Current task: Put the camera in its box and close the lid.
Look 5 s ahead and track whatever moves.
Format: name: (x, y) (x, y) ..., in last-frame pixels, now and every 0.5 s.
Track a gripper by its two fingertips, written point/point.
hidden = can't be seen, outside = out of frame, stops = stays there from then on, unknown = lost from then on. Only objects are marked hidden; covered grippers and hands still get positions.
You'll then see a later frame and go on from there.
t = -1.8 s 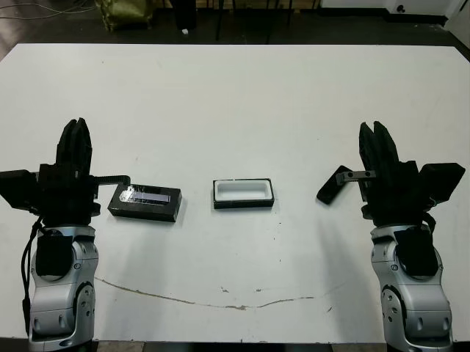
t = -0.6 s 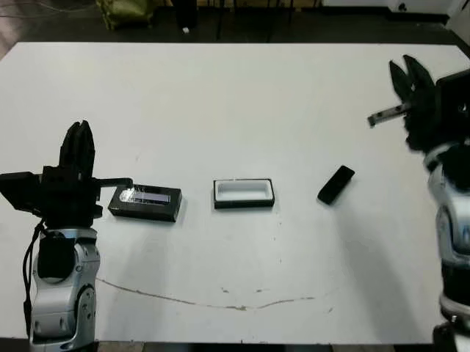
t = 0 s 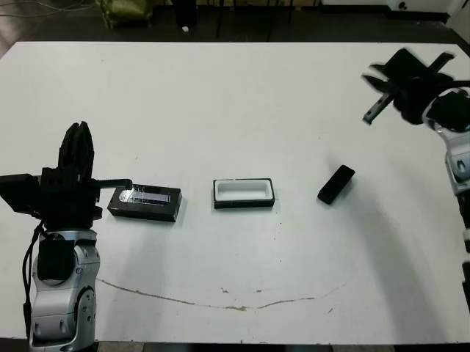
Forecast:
slim black camera: (336, 185) (336, 185) (336, 185) (336, 185) (336, 186) (337, 188) (338, 191) (338, 195) (340, 202) (343, 208) (343, 211)
left gripper: (76, 123)/(83, 122) (75, 125)/(82, 124) (75, 126)/(83, 124) (75, 127)/(83, 125) (76, 128)/(83, 127) (76, 129)/(83, 128) (76, 131)/(84, 129) (76, 132)/(83, 130) (74, 131)/(82, 130) stops
right gripper: (362, 76)/(369, 66) (333, 116)/(336, 107) (330, 135)/(332, 127) (329, 152)/(330, 143) (332, 160)/(333, 152) (336, 165)/(337, 157) (340, 170)/(342, 162) (346, 176)/(347, 168) (354, 187)/(355, 178) (361, 199)/(361, 190) (364, 206)/(363, 197)

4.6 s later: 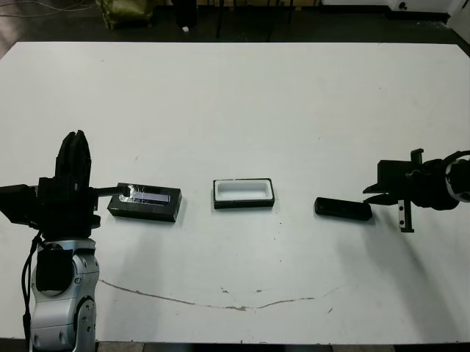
right gripper: (363, 201)/(363, 192) (364, 207)/(363, 199) (366, 214)/(364, 205) (377, 186)/(377, 176) (368, 188)/(377, 163) (351, 217)/(369, 171) (348, 230)/(365, 182) (349, 230)/(361, 191) (345, 231)/(358, 183) (340, 232)/(352, 181) (338, 234)/(350, 187)

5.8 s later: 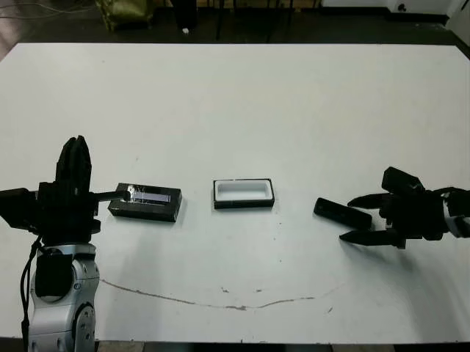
slim black camera: (343, 214) (340, 199) (337, 183) (325, 174) (299, 174) (272, 175) (254, 177) (250, 181) (245, 185) (244, 187) (245, 183)
left gripper: (73, 137)/(80, 136) (72, 137)/(80, 136) (72, 138)/(80, 136) (73, 139)/(81, 137) (75, 141)/(83, 139) (77, 143)/(85, 141) (79, 144)/(87, 142) stops
right gripper: (339, 237)/(347, 204) (338, 218)/(344, 191) (336, 198)/(341, 178) (325, 187)/(329, 170) (302, 187)/(303, 169) (278, 187)/(276, 169) (263, 188)/(259, 169) (258, 191)/(254, 172) (254, 195)/(249, 175) (253, 197)/(248, 176) (254, 193)/(249, 173)

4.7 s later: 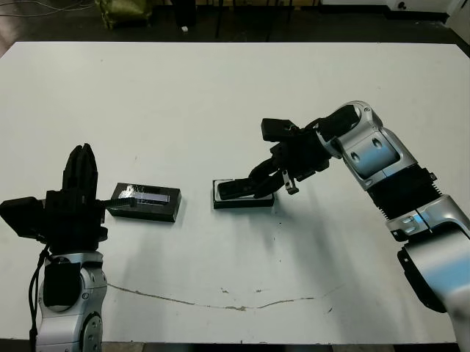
slim black camera: (245, 188) (245, 180) (245, 177) (245, 181) (245, 186) (244, 187) (243, 189) stops
right gripper: (254, 197)/(249, 177) (253, 190)/(250, 171) (253, 188)/(250, 168) (253, 191)/(250, 172) (254, 195)/(250, 175) (255, 197)/(250, 177) (254, 198)/(249, 178) (252, 198)/(247, 178) (250, 198)/(245, 178) (248, 202)/(242, 177) (249, 218)/(241, 166)

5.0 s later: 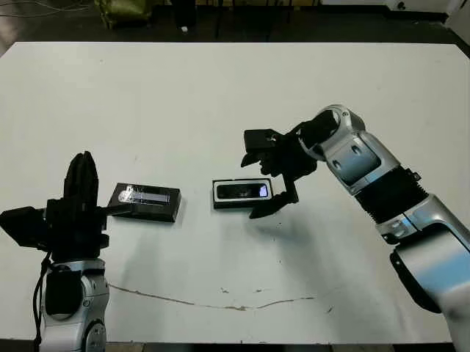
left gripper: (79, 153)/(87, 151) (77, 143)/(85, 141) (74, 132)/(83, 131) (93, 135)/(100, 137) (145, 159)/(147, 165) (173, 183)/(172, 192) (167, 207)/(165, 216) (161, 231)/(157, 239) (162, 243)/(159, 249) (164, 236)/(161, 243) (167, 232)/(164, 239)
right gripper: (249, 218)/(241, 166) (286, 198)/(286, 164) (323, 178)/(330, 161) (347, 167)/(358, 161) (350, 169)/(362, 164) (352, 171)/(363, 167) (350, 172)/(360, 168) (347, 173)/(358, 169) (347, 173)/(358, 169) (349, 175)/(359, 172) (349, 178)/(359, 175)

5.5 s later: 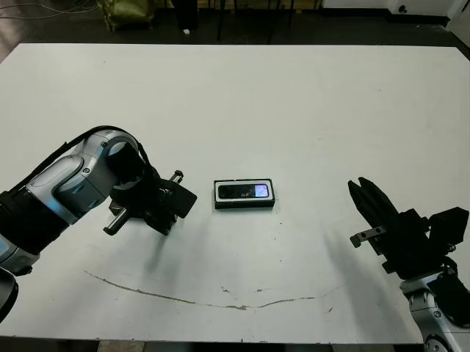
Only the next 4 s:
black printed box lid: (145, 202) (147, 197) (147, 189) (145, 184) stops
left gripper: (170, 229)/(167, 235) (175, 216)/(173, 224) (177, 200)/(175, 208) (179, 190)/(177, 198) (192, 175)/(192, 183) (136, 128)/(141, 134) (108, 135)/(128, 153) (109, 141)/(134, 171) (114, 142)/(141, 184)
right gripper: (349, 181)/(359, 177) (348, 183)/(358, 180) (345, 188)/(355, 184) (344, 189)/(354, 185) (342, 190)/(352, 186) (343, 189)/(353, 186) (343, 189)/(353, 186) (341, 192)/(350, 189) (338, 195)/(347, 192)

